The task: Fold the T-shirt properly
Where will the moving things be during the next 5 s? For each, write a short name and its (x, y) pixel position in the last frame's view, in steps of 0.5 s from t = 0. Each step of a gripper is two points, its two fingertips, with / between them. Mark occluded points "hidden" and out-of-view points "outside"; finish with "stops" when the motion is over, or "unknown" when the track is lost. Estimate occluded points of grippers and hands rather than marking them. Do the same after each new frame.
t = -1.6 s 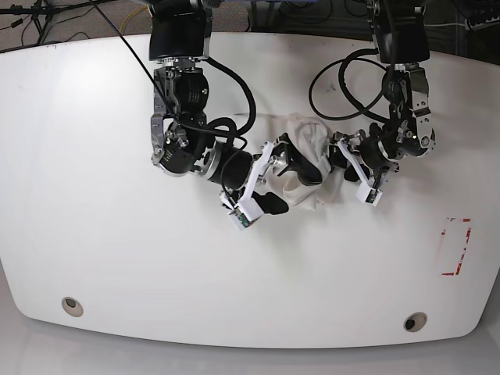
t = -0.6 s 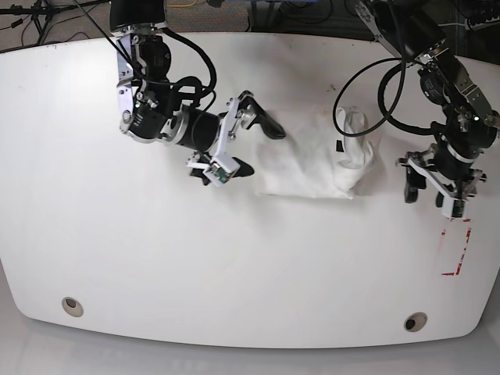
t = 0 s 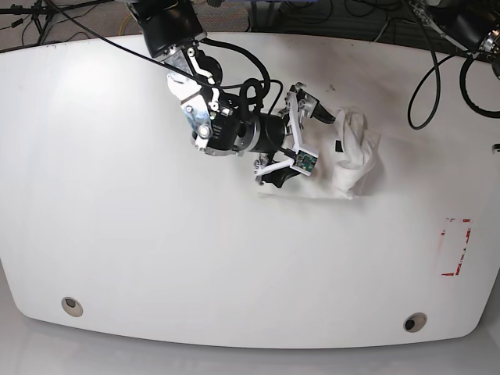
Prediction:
white T-shirt: (315, 155) (319, 155) (323, 155) (323, 155) (323, 155) (323, 155) (323, 155) (323, 155) (323, 155) (325, 155) (323, 161)
robot's left gripper: outside outside outside outside/(480, 173) outside/(498, 167) outside (498, 179)/(473, 172) (416, 181)/(390, 169) (344, 170)/(319, 155) (347, 151)/(325, 137) (367, 165)/(346, 153)
robot's right gripper: (329, 127)/(308, 166) (350, 139)/(329, 173) (388, 174)/(366, 209) (341, 164)/(318, 197) (363, 123)/(342, 156) (384, 150)/(363, 180) (387, 179)/(363, 211) (303, 198)/(288, 213) (273, 194)/(267, 198) (279, 197)/(274, 200) (272, 180)/(268, 183)

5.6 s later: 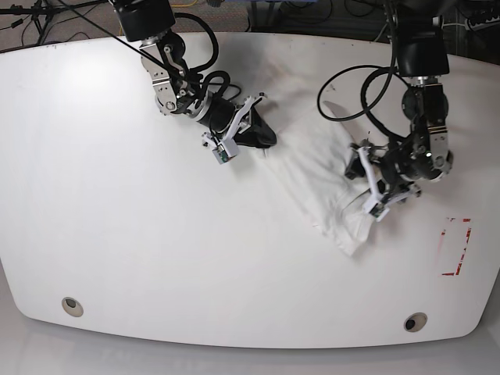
white T-shirt: (321, 171) (326, 178) (333, 180) (322, 176) (315, 172) (319, 168) (323, 166) (327, 167) (349, 169) (408, 167) (471, 157)
robot's left gripper: (364, 195)/(343, 181) (368, 230)/(345, 212) (350, 188)/(328, 169) (331, 164)/(311, 149) (349, 157)/(329, 141) (356, 170)/(335, 150) (332, 225)/(302, 211) (307, 192)/(273, 183) (347, 183)/(315, 176) (415, 180)/(385, 171) (479, 164)/(452, 155)
robot's right gripper: (270, 145)/(265, 148) (274, 145)/(269, 149) (292, 181)/(288, 185) (284, 181)/(280, 184) (288, 151)/(283, 154) (284, 147)/(279, 151) (228, 184)/(222, 188) (195, 184)/(189, 187) (183, 176)/(178, 179) (182, 172)/(176, 175) (184, 162)/(179, 165)

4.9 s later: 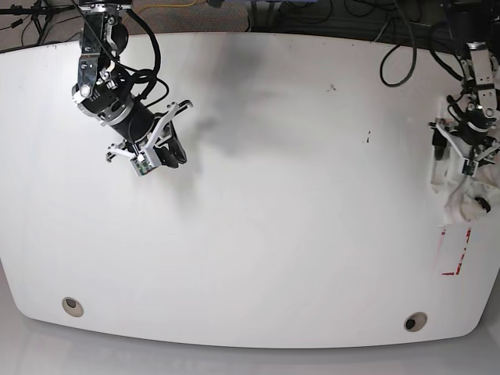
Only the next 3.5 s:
white T-shirt: (469, 159) (480, 150) stops
robot's left gripper: (470, 167)/(442, 158) (478, 168)/(452, 155) (439, 191)/(407, 178) (387, 128)/(352, 119) (367, 25)/(337, 18) outside outside outside
robot's right gripper: (184, 165)/(178, 168) (186, 153)/(180, 156) (178, 164)/(172, 167) (157, 111)/(151, 113) (160, 34)/(155, 35) outside outside outside

